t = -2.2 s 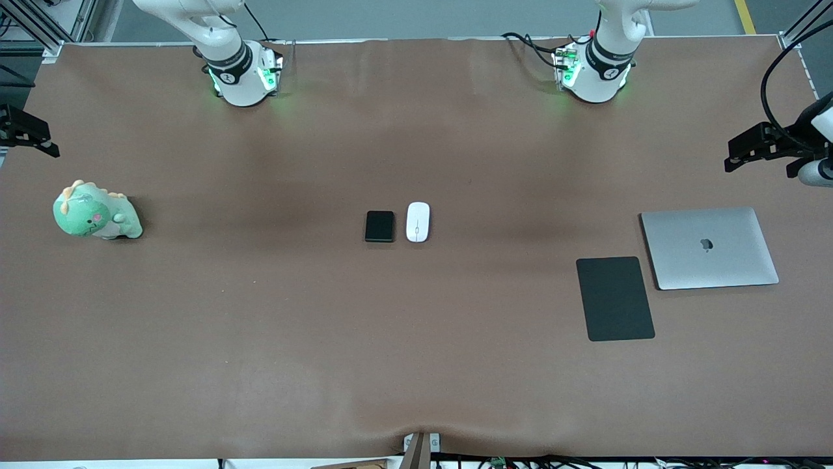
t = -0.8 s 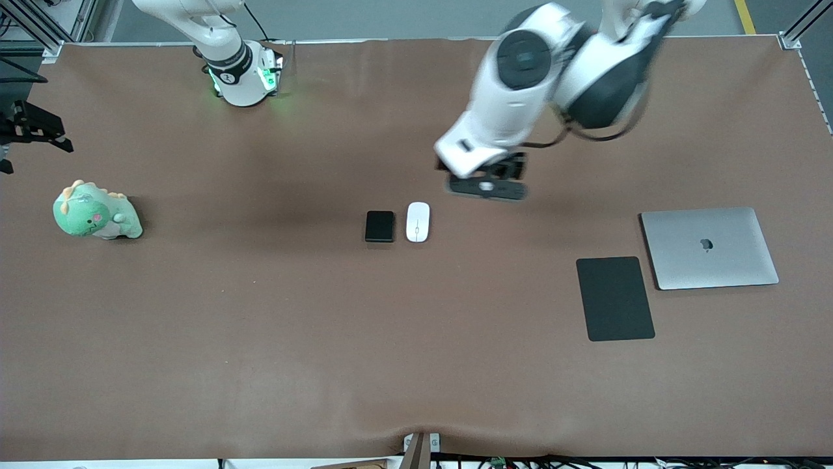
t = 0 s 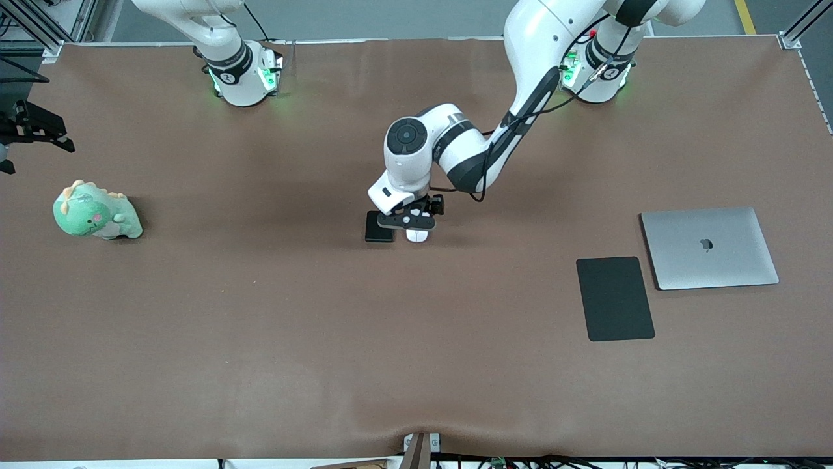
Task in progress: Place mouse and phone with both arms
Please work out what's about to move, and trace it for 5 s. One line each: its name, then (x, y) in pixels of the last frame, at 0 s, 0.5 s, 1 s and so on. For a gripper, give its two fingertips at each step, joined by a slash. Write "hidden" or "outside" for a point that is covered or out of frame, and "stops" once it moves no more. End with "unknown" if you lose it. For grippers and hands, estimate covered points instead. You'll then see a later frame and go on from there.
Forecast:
white computer mouse: (418, 221) (418, 221) (418, 221) (420, 225) hidden hidden (618, 289) (616, 296) (614, 304) stops
robot's left gripper: (395, 213)/(429, 216) (399, 219)/(433, 222) (401, 222)/(434, 225) (407, 225)/(427, 226) (435, 251)/(458, 250) (534, 284)/(559, 285) (607, 293)/(631, 293) (596, 303)/(619, 304) (602, 308)/(625, 308) (604, 315)/(641, 315) (634, 273)/(680, 275)
robot's right gripper: (15, 168)/(71, 148) (26, 173)/(79, 153) (55, 183)/(103, 162) (92, 179)/(138, 160) (149, 181)/(193, 168) (239, 185)/(283, 180) (305, 187)/(345, 187) (325, 196)/(362, 197) (354, 208)/(388, 208) (364, 213)/(397, 212) (363, 223)/(395, 222)

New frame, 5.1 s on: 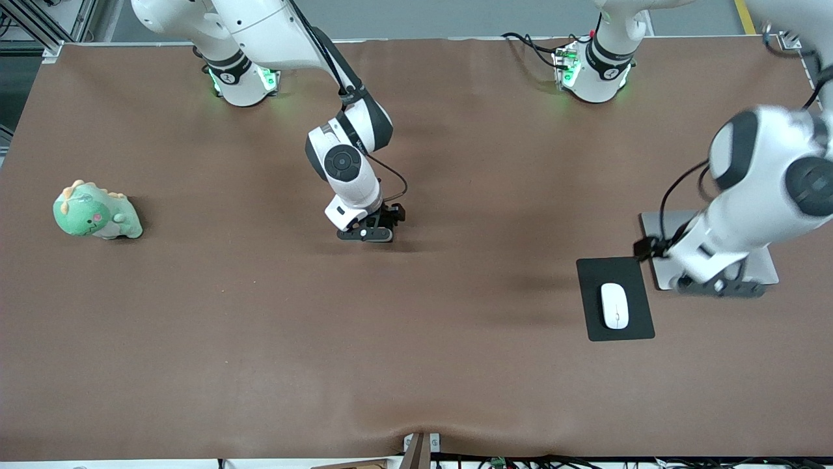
black folded phone: (380, 227) (379, 227) (373, 229) (300, 244) (244, 242) (209, 235) (195, 228) (198, 224) stops
robot's left gripper: (641, 259)/(688, 261) (676, 202)/(729, 204) (697, 177)/(752, 180) (703, 171)/(758, 173) (709, 165)/(764, 166) (718, 149)/(775, 150) (723, 152)/(780, 152) (731, 154)/(788, 153) stops
robot's right gripper: (363, 223)/(395, 222) (364, 224)/(395, 224) (360, 223)/(387, 222) (285, 237)/(314, 240) (230, 234)/(259, 237) (205, 228)/(232, 231) (172, 221)/(198, 224) (190, 219)/(215, 221) (183, 222)/(214, 223) (163, 261)/(198, 255) (83, 276)/(132, 267)

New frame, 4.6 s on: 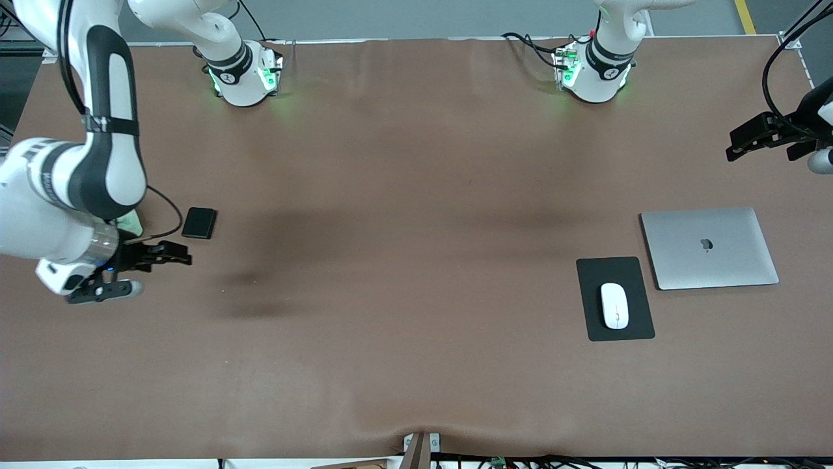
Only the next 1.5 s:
robot's right gripper: (153, 266)/(190, 260) (68, 275)/(120, 265) (7, 239)/(62, 226) (6, 172)/(64, 158)

